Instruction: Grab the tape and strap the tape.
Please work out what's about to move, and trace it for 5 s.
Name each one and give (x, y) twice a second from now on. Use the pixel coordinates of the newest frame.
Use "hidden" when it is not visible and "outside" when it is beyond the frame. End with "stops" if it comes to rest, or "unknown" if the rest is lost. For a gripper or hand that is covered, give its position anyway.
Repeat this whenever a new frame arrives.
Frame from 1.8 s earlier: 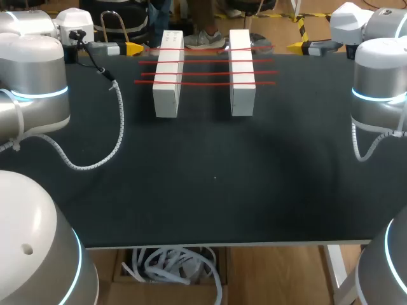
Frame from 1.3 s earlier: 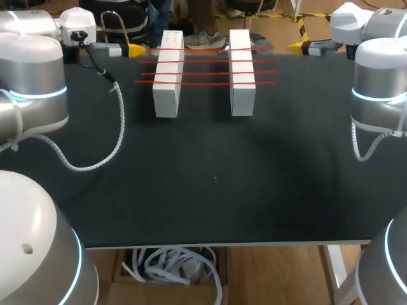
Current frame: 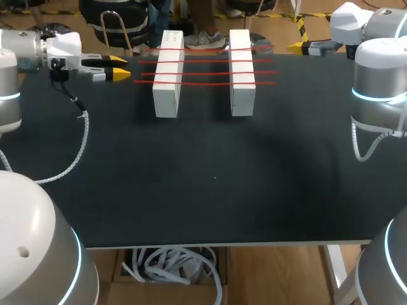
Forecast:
red twist tie: (205, 84) (205, 84) (205, 84) (205, 84) (205, 84) (205, 84) (205, 84) (205, 84) (205, 81) (206, 75) (207, 69)
robot's left gripper: (124, 68) (127, 74) (130, 79) (133, 80) (137, 80) (135, 81) (135, 81) (135, 81) (136, 81) (136, 79) (137, 56)

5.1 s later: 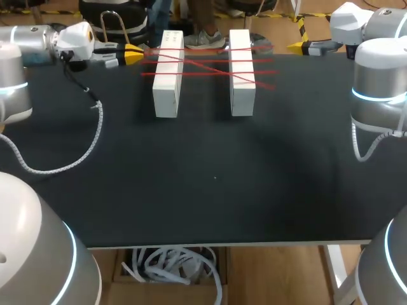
red twist tie: (207, 68) (210, 59) (212, 50) (214, 41) (232, 37) (245, 32) (249, 27) (255, 28) stops
robot's left gripper: (139, 53) (145, 39) (146, 31) (146, 31) (171, 26) (176, 18) (179, 17) stops

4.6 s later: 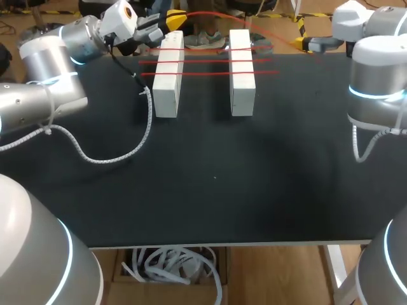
robot's right gripper: (311, 32) (307, 26) (307, 24) (308, 23) (317, 27) (308, 36) (310, 40) (308, 34) (306, 37) (309, 37) (311, 38)

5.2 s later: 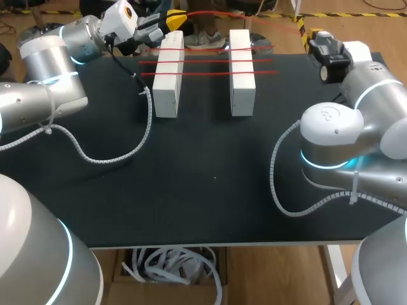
red twist tie: (257, 20) (257, 21) (257, 21) (259, 19) (260, 17) (262, 15) (264, 13) (265, 14) (262, 20) (268, 61) (273, 58)
robot's left gripper: (182, 16) (182, 16) (182, 20) (188, 27) (191, 25) (191, 23) (205, 30) (216, 25) (221, 26) (225, 25) (226, 24)

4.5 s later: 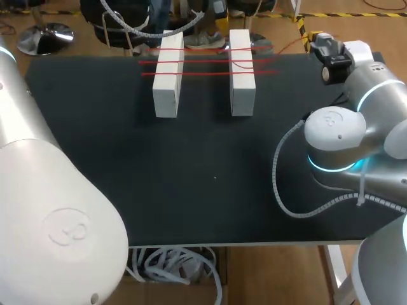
red twist tie: (268, 61) (273, 58) (279, 56) (281, 56) (281, 57) (281, 56) (281, 54) (278, 53) (268, 55) (261, 55) (256, 55)
robot's right gripper: (311, 38) (310, 36) (317, 23) (318, 24) (316, 26) (314, 29) (313, 29) (313, 26) (295, 29) (279, 27) (275, 26)

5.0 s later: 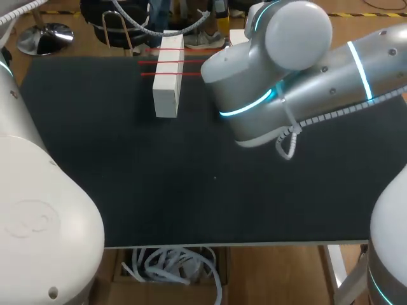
red twist tie: (256, 55) (253, 55) (250, 56) (248, 56) (245, 56) (242, 55) (240, 54) (237, 53) stops
robot's right gripper: (275, 26) (273, 28) (271, 26) (265, 27) (262, 27) (259, 25) (255, 25) (251, 25) (252, 25) (249, 26) (246, 29)

